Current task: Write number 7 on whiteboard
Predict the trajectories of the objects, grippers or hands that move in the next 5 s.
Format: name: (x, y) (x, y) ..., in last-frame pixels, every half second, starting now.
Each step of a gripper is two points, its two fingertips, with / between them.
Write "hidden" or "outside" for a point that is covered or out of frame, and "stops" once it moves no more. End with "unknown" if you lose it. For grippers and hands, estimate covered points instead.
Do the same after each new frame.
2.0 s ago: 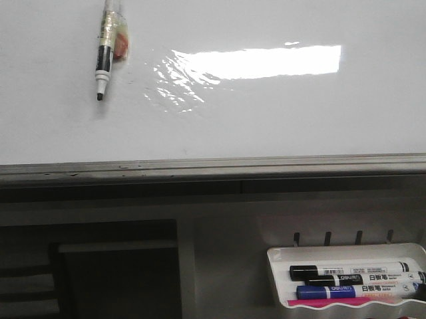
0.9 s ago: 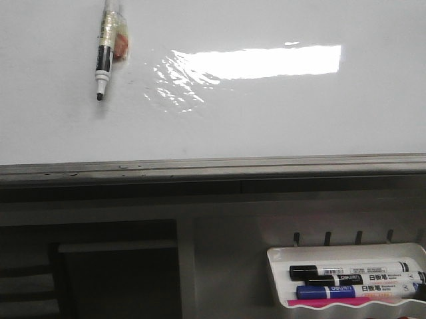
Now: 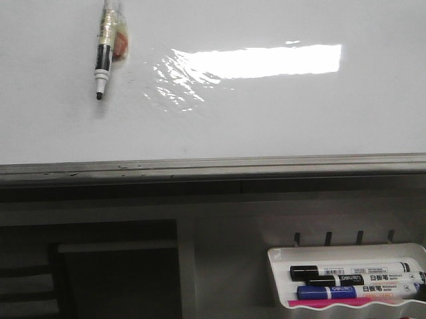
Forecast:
black marker with taped red magnet: (109, 45) (109, 45) (109, 45) (109, 45) (109, 45) (109, 45) (113, 45) (216, 64) (270, 72) (279, 72) (278, 53)
left gripper: outside outside outside outside (103, 40)/(63, 52) (130, 60)/(93, 66) (119, 68)/(95, 66) (205, 108)/(183, 94) (244, 130)/(222, 107) (252, 129)/(231, 104) (245, 85)/(210, 72)
right gripper: outside outside outside outside outside outside outside outside (363, 1)/(346, 55) (304, 18)/(321, 56) (305, 18)/(322, 35)

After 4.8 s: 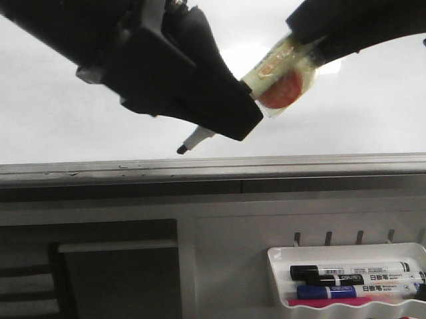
black marker with taped red magnet: (280, 72) (276, 25) (254, 5) (238, 9) (260, 10) (288, 17) (306, 50) (295, 65) (213, 13) (215, 15) (229, 17)
left gripper: (252, 128)/(232, 104) (233, 21)/(176, 23) outside outside outside outside outside outside outside outside (217, 63)/(197, 43)
right gripper: (294, 31)/(314, 57) (323, 0)/(333, 2) outside outside outside (308, 6)/(319, 8) (314, 38)/(329, 47) (315, 54)/(329, 62) outside outside outside

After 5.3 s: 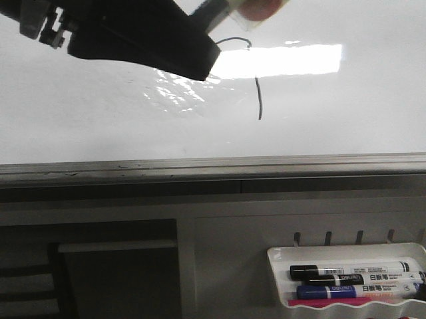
black marker with taped red magnet: (228, 15) (214, 15) hidden (76, 25) (114, 40) stops
left gripper: (212, 65)/(193, 43) (206, 70)/(185, 48) (143, 4)/(125, 9) (86, 67)/(67, 74) (125, 78)/(109, 84) outside outside outside outside outside outside

